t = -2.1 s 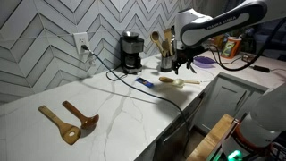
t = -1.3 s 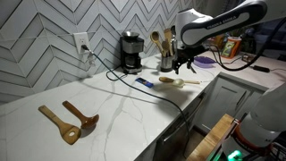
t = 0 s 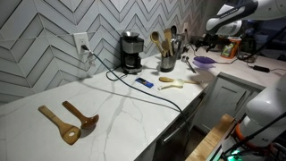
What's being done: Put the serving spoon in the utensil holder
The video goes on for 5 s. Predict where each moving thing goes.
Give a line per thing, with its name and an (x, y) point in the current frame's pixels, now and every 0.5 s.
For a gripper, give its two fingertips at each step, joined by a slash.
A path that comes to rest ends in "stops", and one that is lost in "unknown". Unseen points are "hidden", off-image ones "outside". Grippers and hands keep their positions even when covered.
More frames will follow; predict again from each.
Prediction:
metal serving spoon: (189, 63) (189, 63) (189, 63) (189, 63) (189, 63) (189, 63) (189, 63) (189, 61) (191, 55) (192, 49) (190, 37)
gripper: (206, 52)/(196, 51) (200, 54)/(191, 53) (200, 53)/(190, 53) (198, 55)/(189, 54) (197, 57)/(188, 56) (194, 59)/(186, 58) (191, 60)/(185, 60) (189, 62)/(185, 61) (188, 59)/(187, 59) (191, 47)/(190, 47) (190, 33)/(189, 33)

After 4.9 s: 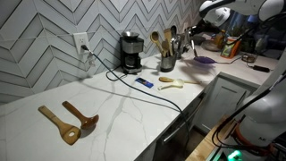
metal serving spoon: (192, 42) (185, 27) (181, 18) (179, 20) (177, 23) (175, 30) (173, 37) (172, 41) stops
gripper: (191, 36)/(190, 36) (184, 22)/(183, 22) (181, 13)/(180, 12) (178, 15)/(177, 15) (178, 18)/(177, 18) (176, 25)/(175, 25) (174, 32)/(173, 32) (174, 39)/(173, 39) (173, 39)/(172, 39) (175, 43)/(170, 43) (177, 41)/(169, 42)

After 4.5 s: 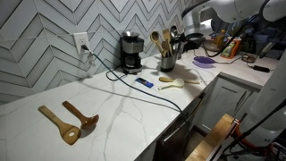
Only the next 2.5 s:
gripper: (175, 43)/(170, 43) (177, 41)/(169, 42) (179, 43)/(171, 44) (190, 38)/(183, 39) (202, 23)/(195, 23) (204, 23)/(200, 23)

